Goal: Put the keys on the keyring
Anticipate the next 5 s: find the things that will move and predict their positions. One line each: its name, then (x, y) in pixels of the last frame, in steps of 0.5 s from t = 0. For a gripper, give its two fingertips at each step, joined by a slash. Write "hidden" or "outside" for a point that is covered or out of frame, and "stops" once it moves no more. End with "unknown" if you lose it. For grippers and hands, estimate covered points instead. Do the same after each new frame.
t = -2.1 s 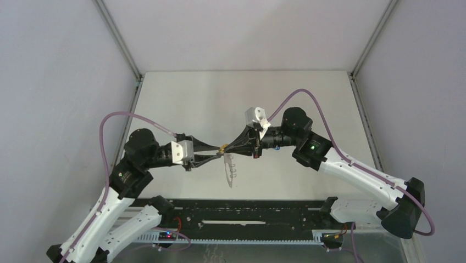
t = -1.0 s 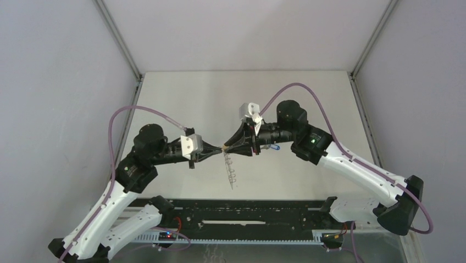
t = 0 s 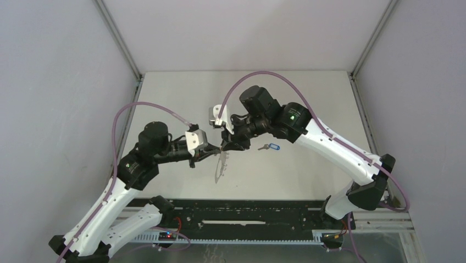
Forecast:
metal keyring plate: (221, 166) (224, 167) (223, 170) (225, 171) (229, 169) (222, 176) (219, 171) (222, 163) (228, 165) (228, 172) (227, 170)
robot's left gripper: (220, 150)/(220, 150) (220, 151)/(220, 151) (216, 149)/(217, 155) (216, 143)/(217, 153) (219, 150)/(219, 160) (220, 157)/(220, 157) (218, 154)/(218, 154) (218, 149)/(218, 149) (217, 153)/(218, 160) (222, 148)/(223, 154) (223, 159)/(223, 164)
robot's right gripper: (222, 149)/(222, 146) (221, 150)/(221, 150) (231, 149)/(231, 149) (227, 154)/(227, 154) (223, 156)/(223, 156) (222, 154)/(222, 154) (222, 151)/(222, 151) (224, 144)/(224, 144) (227, 148)/(227, 148) (226, 154)/(226, 154) (224, 154)/(224, 154)

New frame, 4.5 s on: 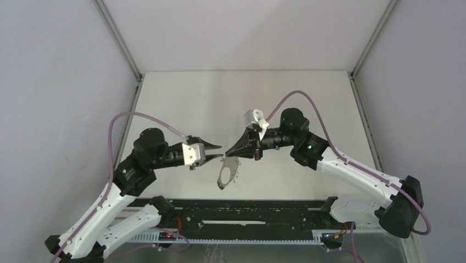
metal keyring plate: (228, 172) (227, 170) (227, 167) (227, 164) (228, 154) (230, 145) (227, 142) (224, 143) (220, 144) (223, 138) (223, 140)
key with yellow tag: (225, 155) (223, 155) (221, 155) (219, 155) (221, 148) (222, 141) (221, 139) (219, 138) (217, 138) (219, 139) (222, 135)
robot's left gripper: (222, 148)/(223, 154) (223, 159)/(223, 164) (225, 158)/(225, 158) (222, 146)/(222, 146) (219, 135)/(219, 135) (218, 133)/(218, 133) (221, 135)/(221, 135) (217, 136)/(217, 136) (219, 131)/(219, 131) stops
robot's right gripper: (226, 154)/(226, 154) (224, 154)/(224, 154) (224, 156)/(224, 156) (230, 153)/(232, 135) (223, 145)/(226, 139) (228, 136)/(228, 136) (229, 140)/(229, 140) (227, 146)/(235, 130) (215, 157)/(226, 139) (221, 143)/(225, 138) (224, 139)/(224, 139)

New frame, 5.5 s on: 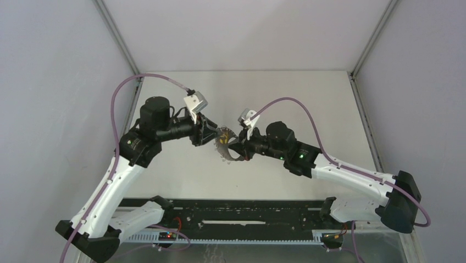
metal keyring plate: (229, 145) (235, 127) (235, 123) (233, 127) (230, 130) (227, 133) (225, 138) (222, 140) stops
key with yellow tag: (224, 139) (232, 119) (233, 113) (230, 116) (227, 119) (227, 130) (230, 150) hidden hidden hidden hidden
robot's left gripper: (217, 126)/(221, 133) (203, 129)/(210, 151) (217, 137)/(217, 150) (222, 139)/(224, 142) (226, 147)/(226, 147) (220, 141)/(220, 141) (220, 139)/(220, 139) (220, 139)/(220, 139) (220, 138)/(220, 138) (219, 141)/(219, 141) (218, 142)/(218, 142)
robot's right gripper: (228, 144)/(228, 144) (238, 129)/(238, 129) (233, 124)/(233, 124) (230, 125)/(230, 125) (229, 128)/(229, 128) (242, 117)/(248, 113) (233, 146)/(238, 132) (218, 147)/(223, 134) (217, 138)/(218, 137) stops

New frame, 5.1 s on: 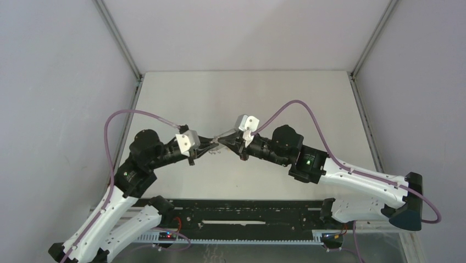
metal keyring plate: (222, 141) (220, 153) (220, 165) (222, 167) (222, 166) (219, 172) (219, 176) (221, 175) (221, 168) (221, 174) (225, 169)
key with yellow tag: hidden (223, 160) (220, 183) (224, 184) (224, 178) (220, 189) (220, 194) (221, 193) (221, 178) (224, 193) (228, 186)
robot's left gripper: (218, 142)/(218, 142) (214, 136)/(220, 156) (212, 146)/(214, 165) (214, 152)/(214, 164) (217, 154)/(217, 162) (217, 161)/(217, 161) (217, 160)/(217, 160) (218, 163)/(218, 163) (218, 162)/(218, 162) (216, 162)/(216, 162) (216, 152)/(217, 163)
robot's right gripper: (219, 138)/(219, 138) (219, 143)/(219, 143) (220, 153)/(220, 153) (221, 159)/(221, 159) (220, 162)/(220, 162) (219, 162)/(219, 162) (221, 167)/(221, 156) (220, 160)/(220, 151) (219, 164)/(218, 157) (219, 160)/(219, 160) (223, 160)/(223, 160)

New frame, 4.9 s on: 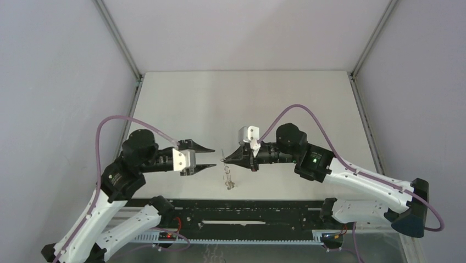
metal keyring plate: (226, 169) (221, 173) (224, 172) (224, 167) (221, 170) (221, 177) (221, 165) (222, 170) (219, 162) stops
key with yellow tag: (230, 185) (221, 188) (231, 190) (232, 179) (222, 186) (223, 200) (221, 181) (226, 193) (223, 178) stops
robot's left gripper: (216, 152)/(217, 164) (219, 154)/(220, 161) (220, 158)/(220, 160) (220, 159)/(220, 161) (218, 164)/(218, 164) (216, 161)/(216, 161) (218, 160)/(218, 160) (217, 157)/(217, 157) (216, 153)/(216, 153) stops
robot's right gripper: (224, 160)/(224, 160) (221, 158)/(221, 158) (220, 159)/(220, 159) (219, 161)/(219, 161) (218, 165)/(218, 165) (220, 171)/(219, 166) (223, 166)/(223, 159) (233, 159)/(235, 150) (266, 150)/(272, 148) (264, 150)/(270, 151) (268, 146)/(273, 147)

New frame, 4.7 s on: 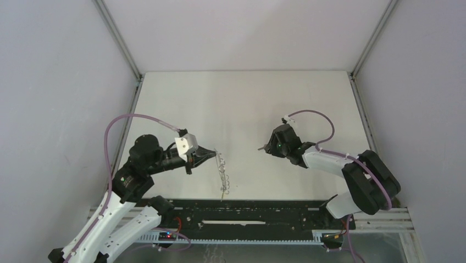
metal keyring plate: (222, 171) (218, 156) (220, 157) (219, 166) (218, 160) (218, 154) (218, 151) (217, 149) (217, 148) stops
key with yellow tag: (223, 193) (221, 169) (221, 170) (226, 188) (222, 176) (221, 168) (221, 165) (220, 162) (219, 160) stops
key with blue tag: (269, 147) (269, 147) (268, 145) (267, 143) (267, 142) (259, 143) (248, 144) (238, 146) (228, 148) (221, 149) (220, 148)
robot's left gripper: (216, 153)/(216, 153) (216, 152)/(216, 152) (216, 152)/(216, 152) (215, 152)/(215, 152) (215, 152)/(215, 152) (214, 147)/(214, 147) (214, 146)/(214, 146) stops
robot's right gripper: (267, 148)/(272, 150) (269, 145)/(272, 146) (269, 144)/(270, 144) (267, 140)/(267, 140) (267, 140)/(267, 140) (259, 133)/(259, 133) (246, 147)/(246, 147) (233, 152)/(233, 152) (223, 148)/(223, 148) (220, 144)/(220, 144) (220, 143)/(220, 143)

